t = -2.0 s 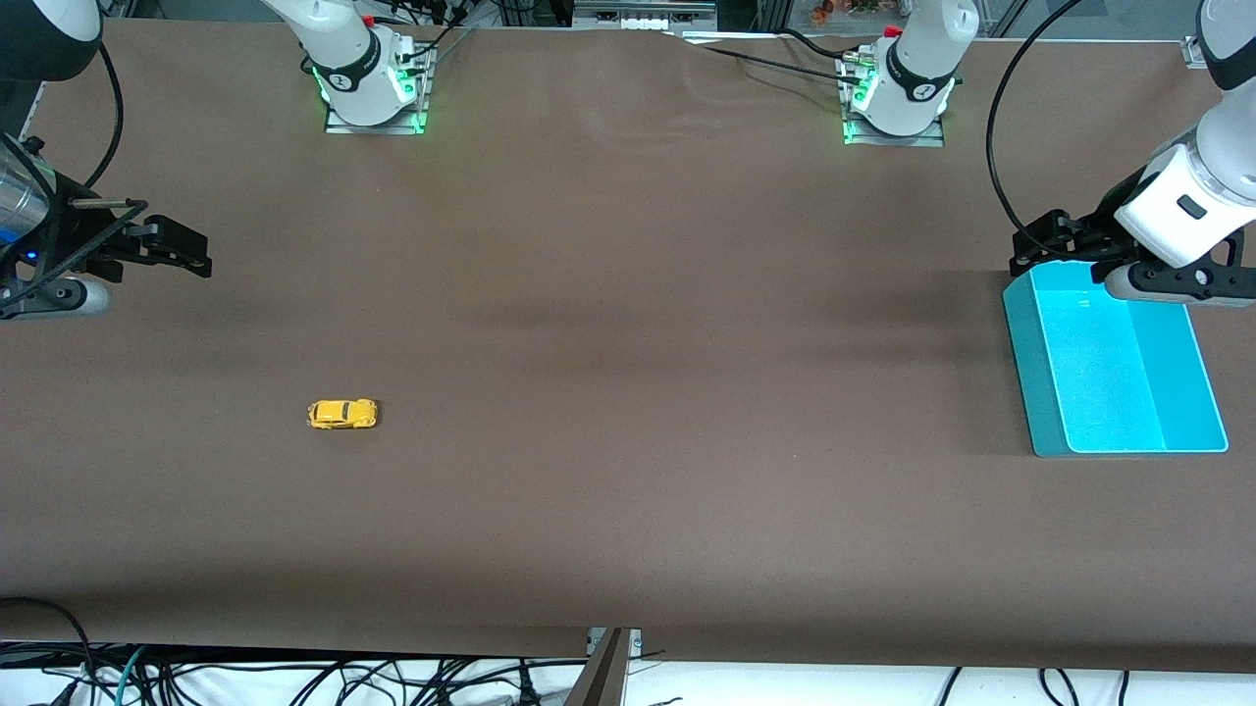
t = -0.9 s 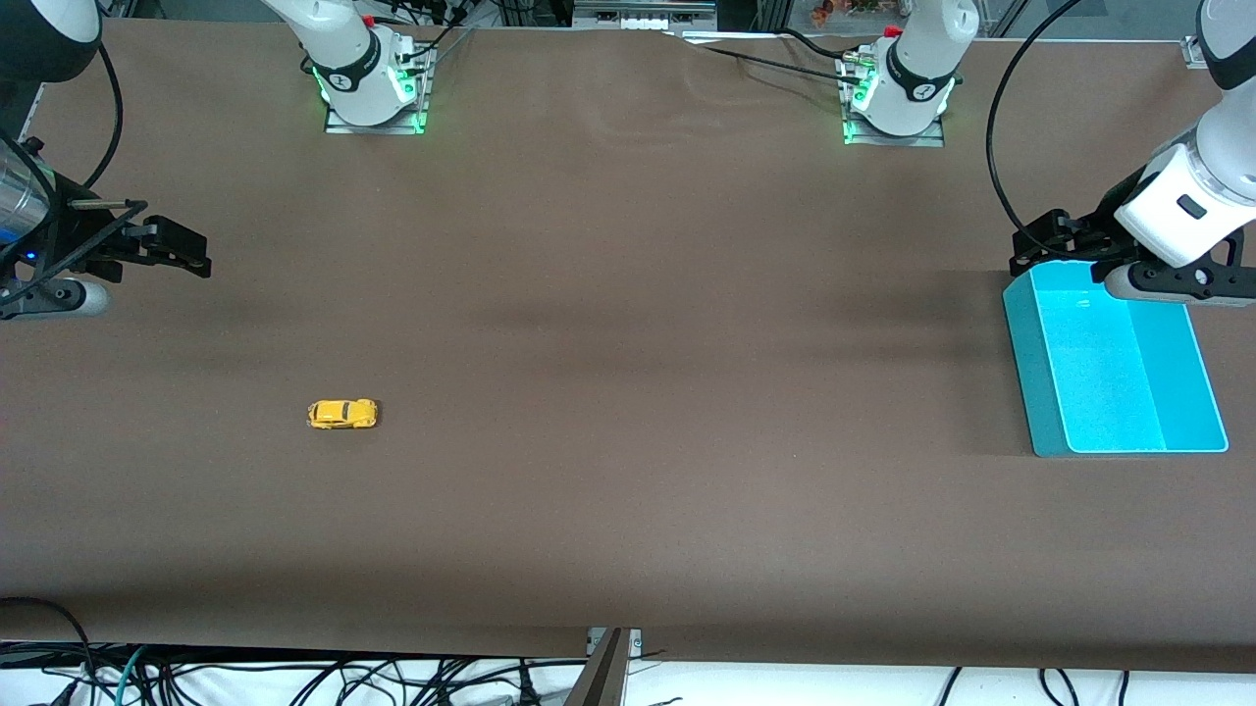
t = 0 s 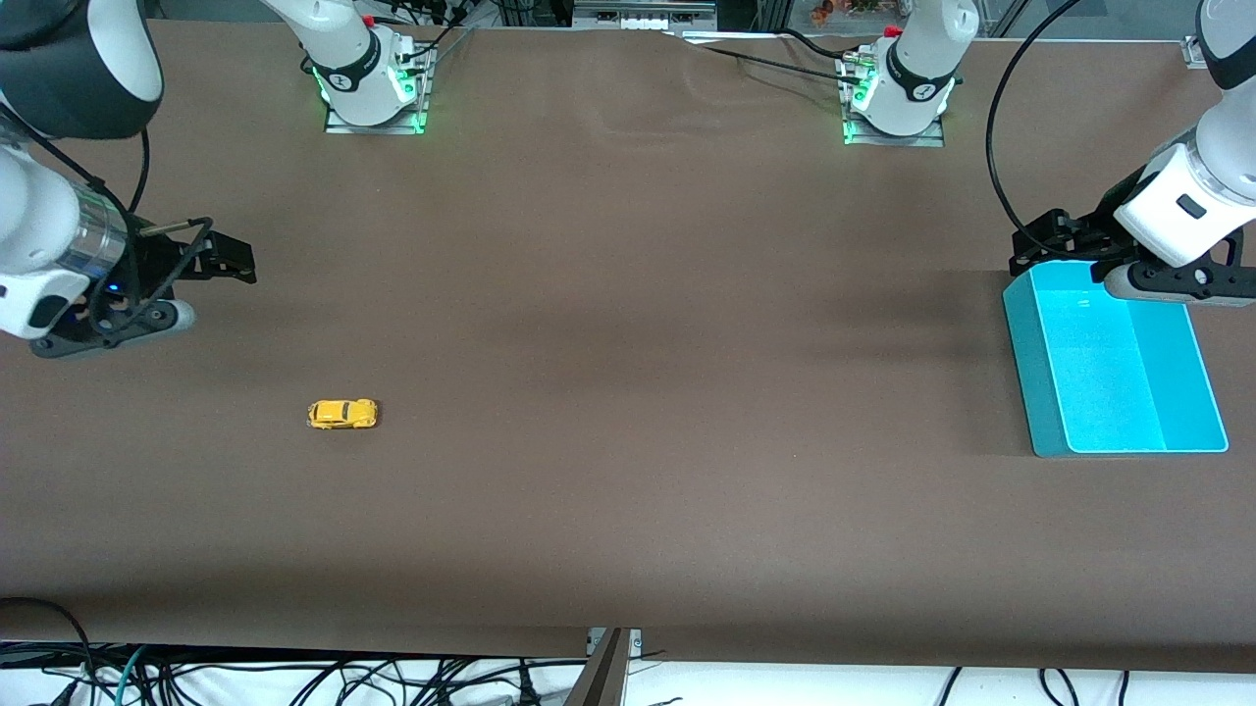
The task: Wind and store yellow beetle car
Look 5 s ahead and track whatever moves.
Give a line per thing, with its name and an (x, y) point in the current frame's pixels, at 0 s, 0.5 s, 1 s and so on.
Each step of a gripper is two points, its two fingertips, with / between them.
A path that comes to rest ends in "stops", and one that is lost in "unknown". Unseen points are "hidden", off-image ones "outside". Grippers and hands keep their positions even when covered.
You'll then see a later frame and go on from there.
robot's right gripper: (173, 296)/(247, 276) (201, 336)/(263, 296) (249, 374)/(293, 320) (303, 403)/(328, 348) (314, 415)/(326, 362) (324, 429)/(330, 378) (330, 431)/(334, 381) (334, 429)/(336, 388) (336, 422)/(337, 400) stops

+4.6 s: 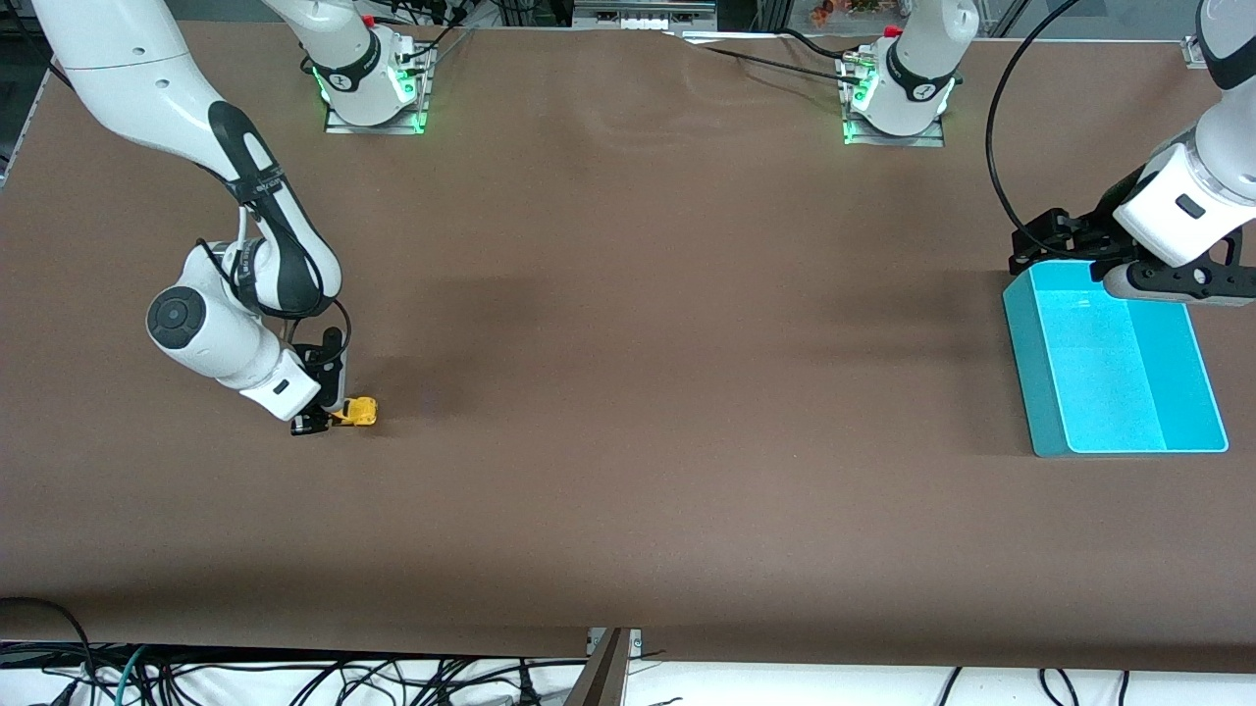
yellow beetle toy car: (343, 412) (329, 412) (314, 412) (298, 411) (279, 410) (290, 410) (393, 410) (521, 412) (584, 414) stops
robot's left gripper: (1014, 267)/(1088, 272) (1014, 267)/(1088, 272) (1014, 267)/(1089, 272) (1014, 267)/(1089, 272) (1014, 267)/(1089, 272) (1014, 267)/(1089, 272) (1014, 267)/(1089, 272) (1008, 267)/(1082, 273) (970, 267)/(1045, 278) (817, 239)/(882, 268) (697, 272)/(749, 309)
robot's right gripper: (336, 422)/(337, 400) (328, 423)/(330, 400) (309, 423)/(311, 401) (286, 422)/(288, 400) (269, 420)/(271, 398) (269, 428)/(274, 392) (278, 442)/(284, 393) (279, 443)/(285, 393) (280, 444)/(286, 394) (276, 447)/(284, 395) (266, 452)/(279, 398)

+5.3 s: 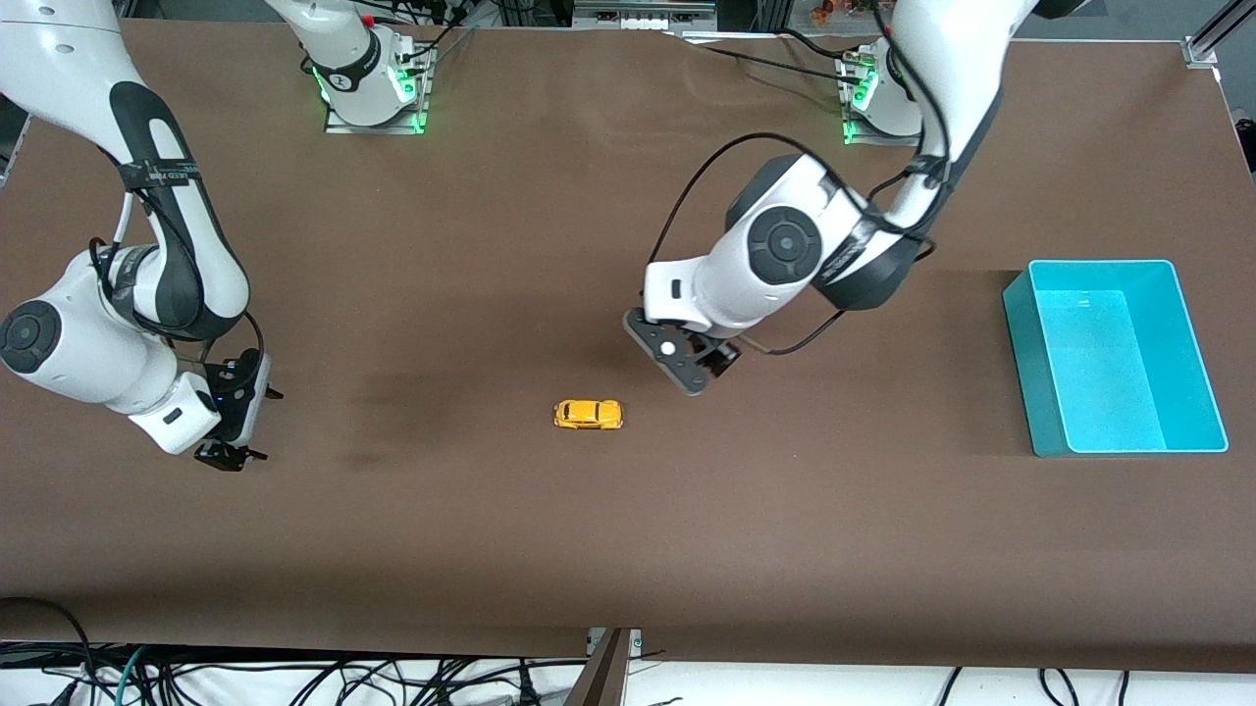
yellow beetle toy car: (587, 414) (587, 414) (587, 414) (587, 414) (587, 414) (570, 412) (683, 403) (805, 394) (927, 385) (988, 374) (1046, 363)
robot's left gripper: (653, 313)/(695, 358) (595, 320)/(614, 370) (598, 375)/(612, 422) (587, 387)/(601, 432) (581, 391)/(591, 427) (569, 399)/(577, 423) (597, 343)/(608, 371) (708, 334)/(720, 364) (925, 363)/(932, 396) (1054, 354)/(1055, 386) (1118, 327)/(1116, 355)
robot's right gripper: (262, 457)/(277, 401) (263, 454)/(285, 397) (266, 436)/(306, 384) (265, 408)/(320, 365) (210, 362)/(276, 319) (162, 360)/(235, 318) (122, 338)/(208, 306) (132, 295)/(217, 273) (130, 278)/(212, 263) (98, 266)/(178, 259) (93, 264)/(171, 261)

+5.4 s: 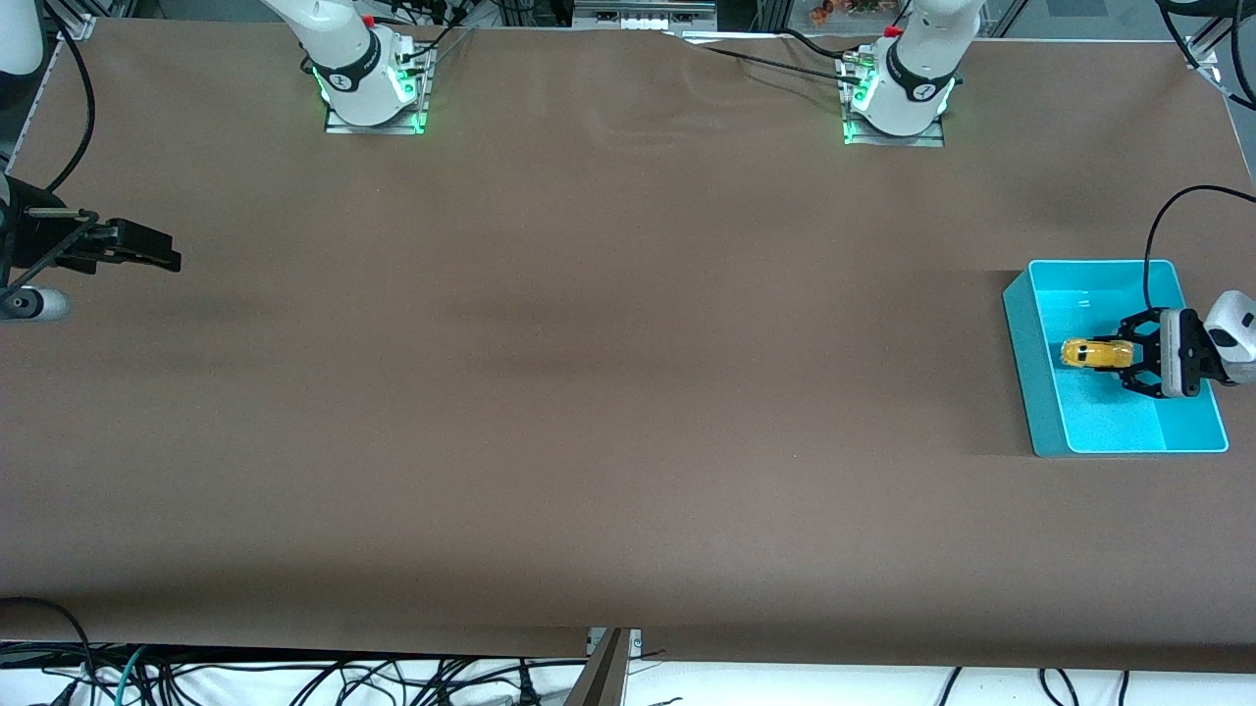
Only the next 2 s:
robot's left gripper: (1098, 342)/(1100, 369) (1114, 324)/(1116, 377) (1122, 285)/(1135, 349) (995, 283)/(1034, 342) (987, 265)/(1064, 286)

